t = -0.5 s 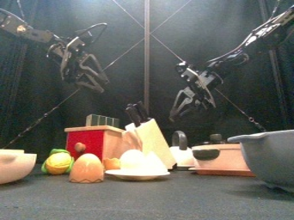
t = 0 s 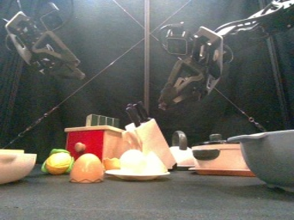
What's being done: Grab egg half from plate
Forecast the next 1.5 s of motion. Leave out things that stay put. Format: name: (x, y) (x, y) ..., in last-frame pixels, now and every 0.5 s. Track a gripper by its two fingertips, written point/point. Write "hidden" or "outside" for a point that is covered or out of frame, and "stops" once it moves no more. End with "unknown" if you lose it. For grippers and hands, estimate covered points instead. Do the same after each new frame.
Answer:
left gripper: (79, 62)/(84, 77) (70, 68)/(76, 82) (68, 70)/(74, 84) (68, 70)/(74, 84)
right gripper: (161, 102)/(162, 108) (155, 123)/(160, 136) (150, 159)/(157, 157) (152, 169)/(157, 164)

